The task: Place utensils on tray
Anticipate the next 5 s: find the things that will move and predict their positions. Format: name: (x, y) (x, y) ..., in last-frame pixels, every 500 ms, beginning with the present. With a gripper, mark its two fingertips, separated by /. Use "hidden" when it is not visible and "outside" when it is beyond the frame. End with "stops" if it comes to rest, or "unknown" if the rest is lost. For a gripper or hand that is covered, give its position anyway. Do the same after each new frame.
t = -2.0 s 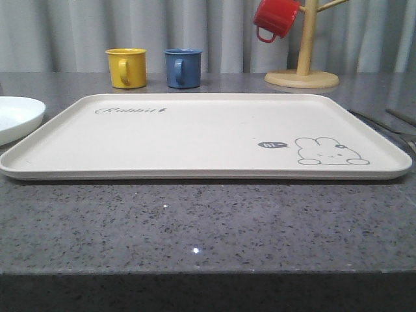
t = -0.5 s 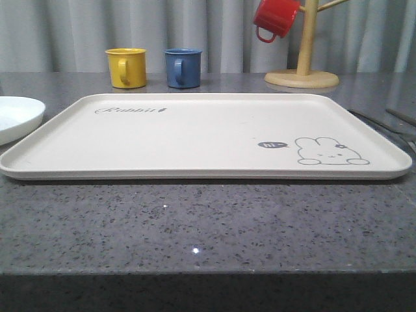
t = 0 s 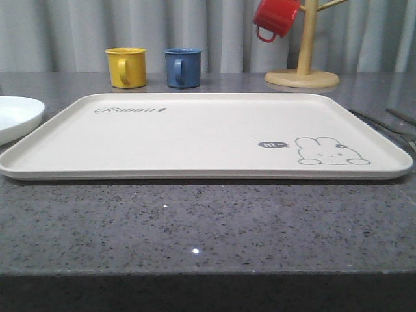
white plate: (17, 119) (17, 119) (17, 119) (17, 119) (14, 114) (7, 103) (61, 108) (130, 116) (144, 127) stops
robot's left gripper: outside outside outside outside outside outside (95, 24)/(96, 24) (167, 110)/(168, 111) (168, 116)/(177, 130) (100, 27)/(104, 29) outside

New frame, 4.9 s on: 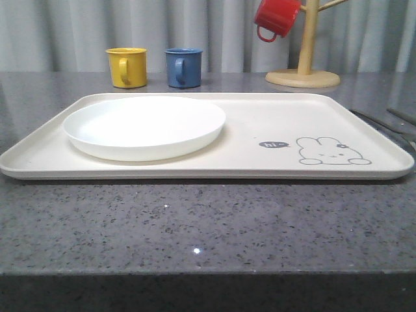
metal fork: (393, 130) (393, 130) (393, 130) (393, 130) (393, 130) (393, 130) (393, 130) (393, 130) (393, 129) (386, 68) (307, 99)
robot's right gripper: outside outside outside outside outside outside (390, 120)/outside (388, 128)/(409, 130) (396, 128)/(402, 129) (390, 68)/(396, 68) (282, 80)/(287, 80)

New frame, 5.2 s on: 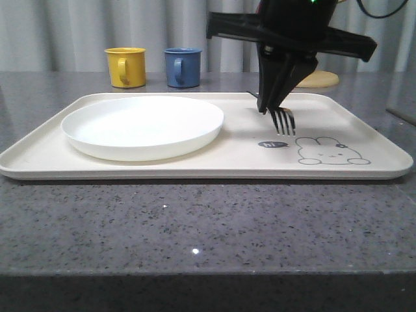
metal fork: (274, 111) (270, 120) (266, 129) (263, 135) stops
pair of metal chopsticks: (404, 118) (404, 118) (404, 118) (404, 118) (404, 118) (409, 114) (396, 73) (342, 92) (306, 134) (304, 136) (304, 136)
robot's right gripper: (268, 100)/(274, 101) (259, 122)/(270, 124) (303, 70)/(335, 76) outside outside outside outside (327, 82)/(339, 84) (299, 122)/(310, 124) (305, 111)/(332, 115) outside

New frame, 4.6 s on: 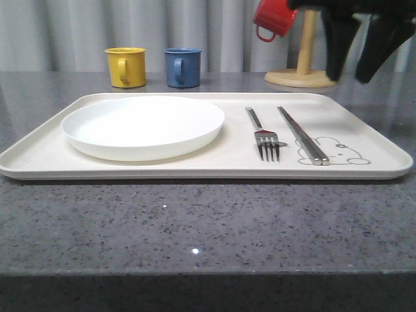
robot's right gripper: (332, 78)/(362, 81) outside outside outside outside (341, 105)/(347, 105) (334, 123)/(349, 124) outside outside outside outside

